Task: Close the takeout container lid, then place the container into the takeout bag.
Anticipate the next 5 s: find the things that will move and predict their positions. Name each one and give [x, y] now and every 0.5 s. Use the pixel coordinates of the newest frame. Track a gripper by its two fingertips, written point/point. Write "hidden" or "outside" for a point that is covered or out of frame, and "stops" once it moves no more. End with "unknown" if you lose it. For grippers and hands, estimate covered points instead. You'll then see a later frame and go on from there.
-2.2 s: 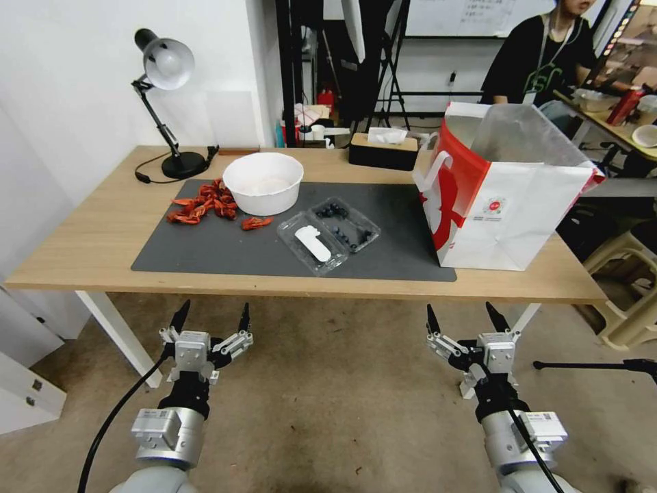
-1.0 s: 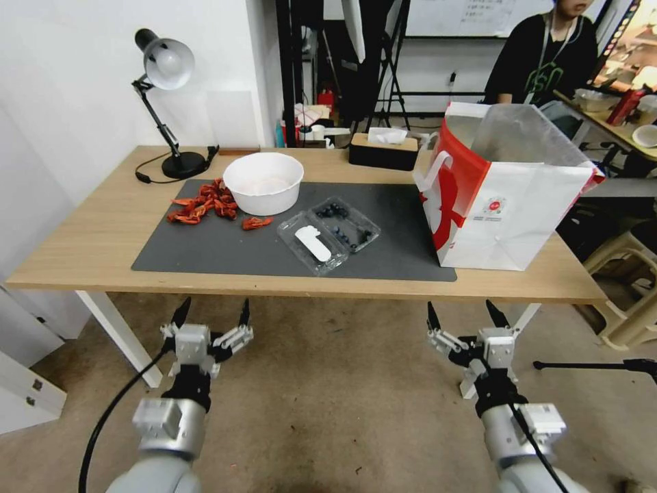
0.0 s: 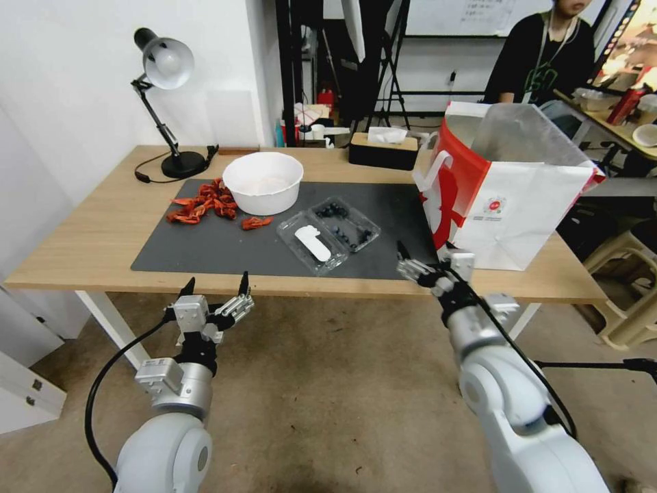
clear plastic takeout container: [330, 236] [330, 236] [330, 236] [330, 236] [332, 235] [338, 225] stops
robot's left gripper: [196, 280]/[246, 274] [191, 284]/[242, 277] [187, 285]/[238, 278] [185, 285]/[236, 278] [185, 285]/[235, 278] [186, 285]/[236, 278] [184, 286]/[234, 278] [183, 285]/[234, 278] [183, 286]/[234, 279] [184, 286]/[235, 279] [204, 279]/[251, 272]
robot's right gripper: [442, 241]/[397, 241] [411, 222]/[369, 223] [400, 220]/[360, 221] [408, 225]/[368, 227] [411, 234]/[371, 236] [412, 240]/[371, 242] [408, 236]/[367, 238] [409, 211]/[365, 212] [457, 250]/[400, 258] [471, 293]/[413, 296] [473, 300]/[415, 301]

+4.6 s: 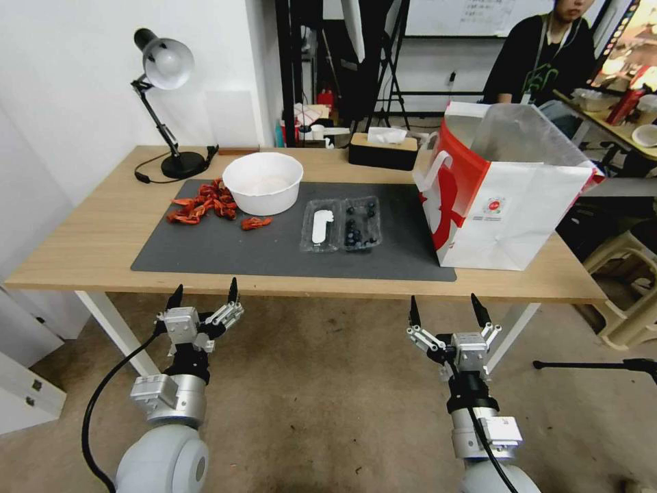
clear plastic takeout container: [342, 224] [342, 224] [342, 224] [342, 224] [342, 224] [342, 224] [343, 223] [346, 220] [352, 217] [358, 217] [362, 219]
robot's left gripper: [184, 286]/[235, 279] [218, 274]/[263, 267] [295, 272]/[320, 248] [333, 260]/[351, 227] [334, 259]/[351, 224] [334, 255]/[349, 221] [325, 248]/[341, 215] [322, 230]/[348, 209] [327, 215]/[359, 200] [351, 216]/[379, 195] [360, 229]/[384, 201]
robot's right gripper: [471, 296]/[413, 298] [473, 301]/[416, 301] [481, 301]/[424, 301] [489, 301]/[432, 298] [492, 297]/[435, 294] [496, 296]/[438, 293] stops

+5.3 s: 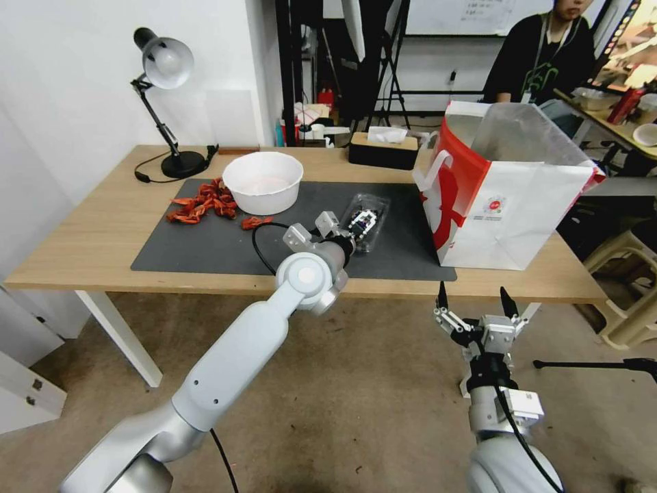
robot's left gripper: [358, 236]/[378, 213] [360, 232]/[366, 224] [363, 234]/[363, 234] [362, 237]/[363, 237] [363, 238]/[363, 238] [363, 237]/[364, 237] [362, 237]/[362, 237] [351, 227]/[351, 227] [293, 213]/[313, 213] [226, 225]/[271, 230] [205, 265]/[252, 267]
robot's right gripper: [500, 288]/[442, 283] [483, 265]/[434, 254] [445, 248]/[409, 233] [420, 238]/[389, 220] [406, 230]/[376, 211] [384, 230]/[366, 217] [368, 228]/[364, 226] [368, 228]/[367, 228] stops

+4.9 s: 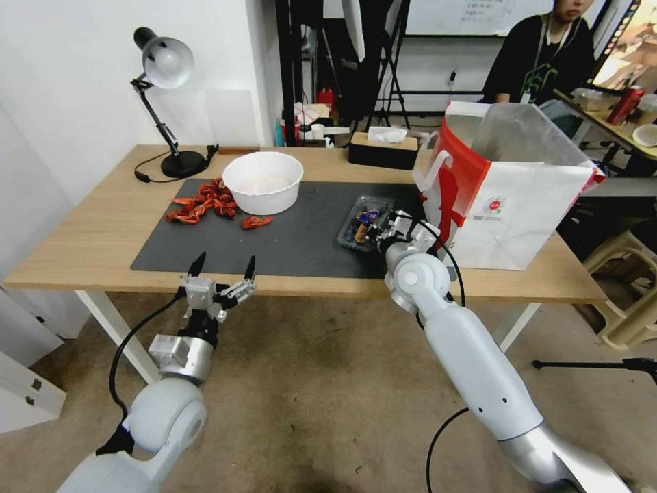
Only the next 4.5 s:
clear plastic takeout container: [365, 224] [364, 223] [369, 185] [432, 156] [496, 127] hidden hidden hidden hidden hidden
robot's left gripper: [206, 256]/[253, 259] [204, 284]/[250, 284] [198, 282]/[244, 282] [198, 281]/[245, 280] [201, 280]/[248, 279] [200, 280]/[247, 279] [198, 280]/[245, 278] [196, 281]/[243, 279] [198, 284]/[244, 282] [198, 287]/[245, 285]
robot's right gripper: [371, 224]/[370, 223] [370, 223]/[370, 223] [378, 176]/[378, 176] [494, 75]/[494, 75] [530, 122]/[523, 118] [544, 118]/[517, 98] [491, 106]/[449, 97] [469, 207]/[414, 217] [462, 275]/[409, 280] [459, 288]/[408, 291]

